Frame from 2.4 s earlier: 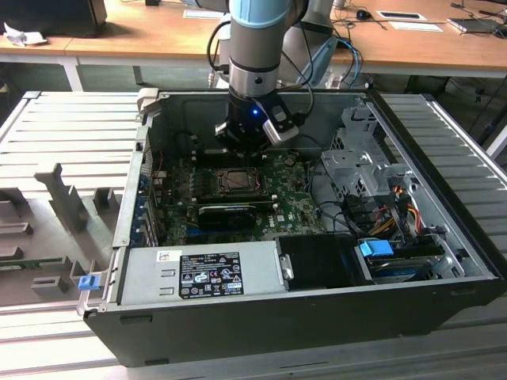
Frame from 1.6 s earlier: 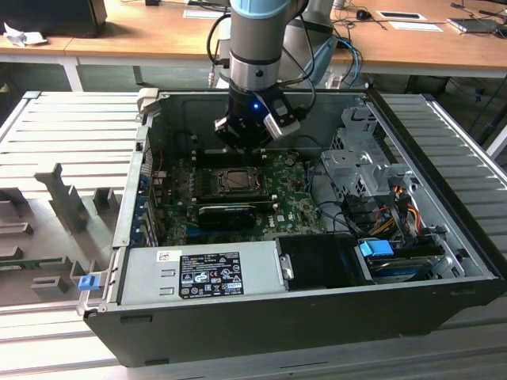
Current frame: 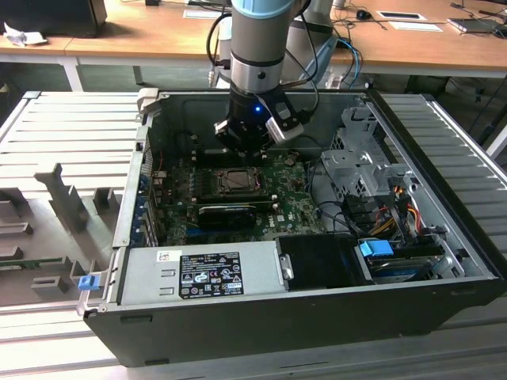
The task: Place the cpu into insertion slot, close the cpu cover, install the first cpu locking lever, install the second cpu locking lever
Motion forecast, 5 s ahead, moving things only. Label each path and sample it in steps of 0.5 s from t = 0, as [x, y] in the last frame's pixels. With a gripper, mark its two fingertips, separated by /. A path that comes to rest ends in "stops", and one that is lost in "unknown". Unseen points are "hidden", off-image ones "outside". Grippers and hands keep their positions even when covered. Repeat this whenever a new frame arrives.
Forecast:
metal cpu locking lever: [254, 188] [254, 188] [254, 188] [254, 188] [254, 188] [254, 188] [253, 188] [253, 188] [251, 188] [247, 189] [244, 190]
gripper: [254, 172]/[253, 172] [254, 176]/[254, 176] [254, 175]/[254, 175] [255, 179]/[255, 179] [256, 189]/[256, 189] [256, 191]/[255, 191] [255, 192]/[255, 192] [255, 193]/[255, 193] [250, 194]/[250, 194] [241, 195]/[240, 195] [238, 198]/[237, 198]

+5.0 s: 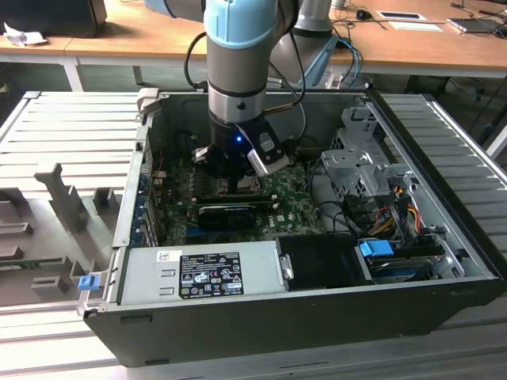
gripper: [238, 198]/[237, 198] [233, 199]/[233, 199] [229, 200]/[229, 200] [229, 200]/[228, 200] [228, 199]/[228, 199] [227, 199]/[227, 199] [226, 201]/[226, 201] [224, 203]/[223, 203] stops

